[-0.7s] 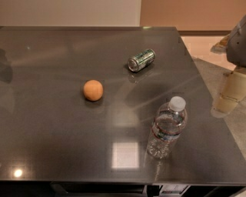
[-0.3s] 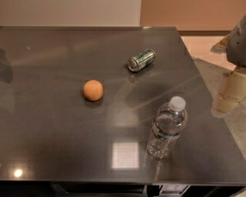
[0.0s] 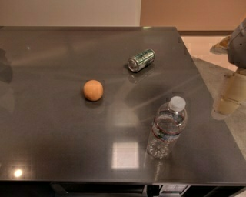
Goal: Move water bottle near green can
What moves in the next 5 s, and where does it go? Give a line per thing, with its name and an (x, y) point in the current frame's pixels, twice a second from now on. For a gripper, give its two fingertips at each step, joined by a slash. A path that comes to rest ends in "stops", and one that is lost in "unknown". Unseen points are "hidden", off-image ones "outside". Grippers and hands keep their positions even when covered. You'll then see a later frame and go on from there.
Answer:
clear plastic water bottle: (167, 129) (167, 129) (167, 129) (167, 129) (167, 129) (167, 129) (168, 124) (170, 113) (171, 91) (170, 71) (167, 61)
robot gripper: (211, 51)/(216, 117) (203, 57)/(211, 131) (190, 69)/(204, 145) (176, 81)/(196, 157) (166, 87)/(186, 164) (159, 102)/(172, 150) (159, 104)/(166, 137) (162, 93)/(166, 123) (165, 73)/(166, 98) (165, 54)/(165, 75) (162, 46)/(162, 64)

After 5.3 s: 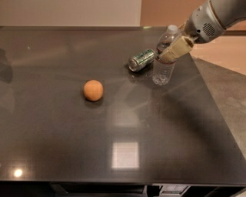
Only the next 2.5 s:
clear plastic water bottle: (166, 56) (163, 52) (160, 50) (157, 51) (155, 52) (156, 53)
robot gripper: (160, 43)/(160, 58) (157, 40)/(157, 53) (153, 38)/(154, 50) (150, 39)/(151, 51) (149, 40)/(149, 52) (145, 39)/(147, 56)

